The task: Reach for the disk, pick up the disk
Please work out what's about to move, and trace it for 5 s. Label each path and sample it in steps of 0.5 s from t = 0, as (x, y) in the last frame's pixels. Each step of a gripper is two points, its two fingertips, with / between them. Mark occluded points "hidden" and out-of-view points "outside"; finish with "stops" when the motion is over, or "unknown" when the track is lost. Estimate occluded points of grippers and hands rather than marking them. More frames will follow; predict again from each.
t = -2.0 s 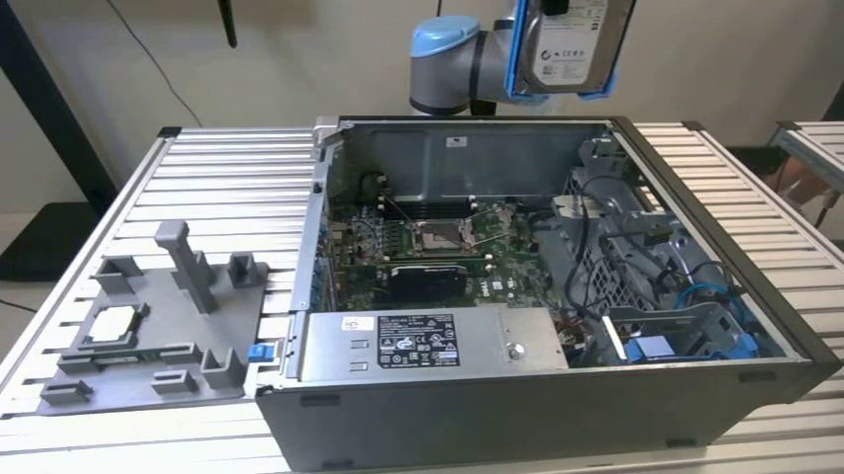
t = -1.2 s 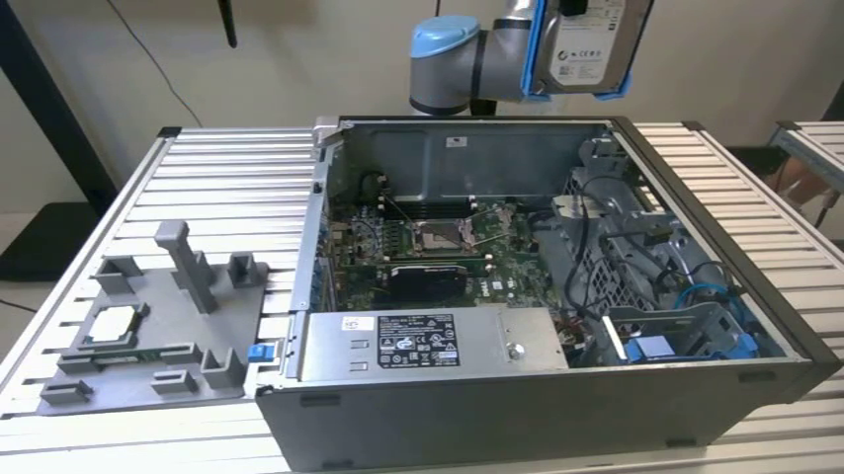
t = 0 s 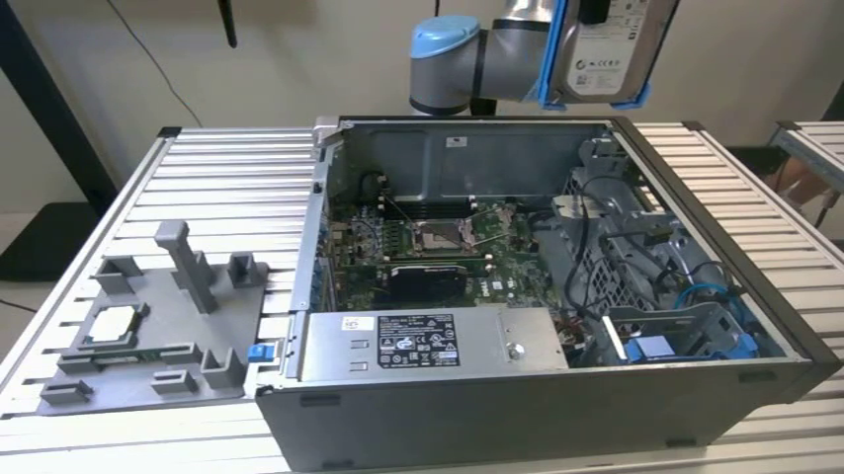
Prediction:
hard disk in blue caddy: (609, 39) (616, 44) (626, 46) (642, 50) (657, 52) (670, 54) (681, 57) (693, 59) (701, 62) (708, 68) (715, 78)
gripper: (613, 28)/(613, 28) (620, 34)/(620, 34) (632, 38)/(632, 38) (647, 42)/(647, 42) (661, 46)/(661, 46) (672, 50)/(672, 50) (682, 54)/(682, 54) (690, 56)/(690, 56) (697, 60)/(697, 60) (705, 69)/(705, 69) (710, 80)/(710, 80)

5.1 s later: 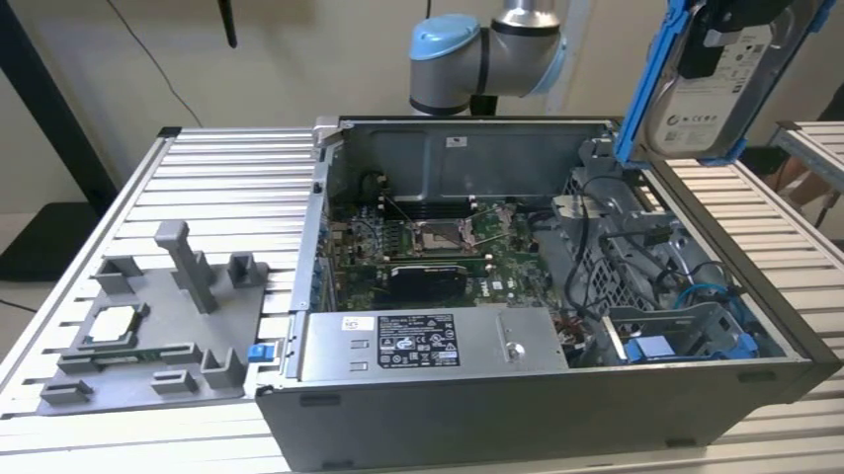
hard disk in blue caddy: (716, 80) (725, 92) (737, 109) (751, 126) (763, 143) (770, 162) (762, 181) (754, 196) (748, 209) (743, 220) (739, 230)
gripper: (711, 82)/(711, 82) (719, 96)/(719, 96) (731, 113)/(731, 113) (746, 133)/(746, 133) (761, 155)/(761, 155) (770, 179)/(770, 179) (762, 192)/(762, 192) (756, 203)/(756, 203) (751, 214)/(751, 214) (749, 228)/(749, 228) (745, 236)/(745, 236)

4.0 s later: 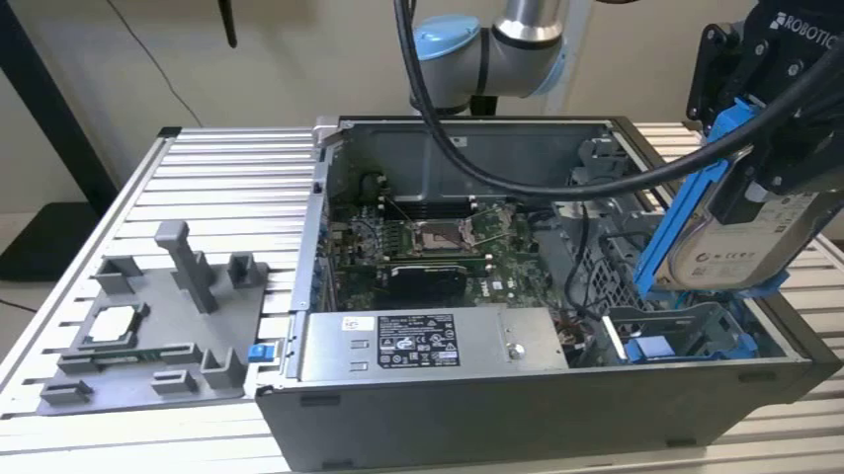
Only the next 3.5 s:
hard disk in blue caddy: (748, 209) (743, 220) (739, 230) (735, 240) (732, 247) (732, 250) stops
gripper: (751, 214)/(751, 214) (749, 228)/(749, 228) (745, 236)/(745, 236) (739, 243)/(739, 243) (734, 248)/(734, 248) stops

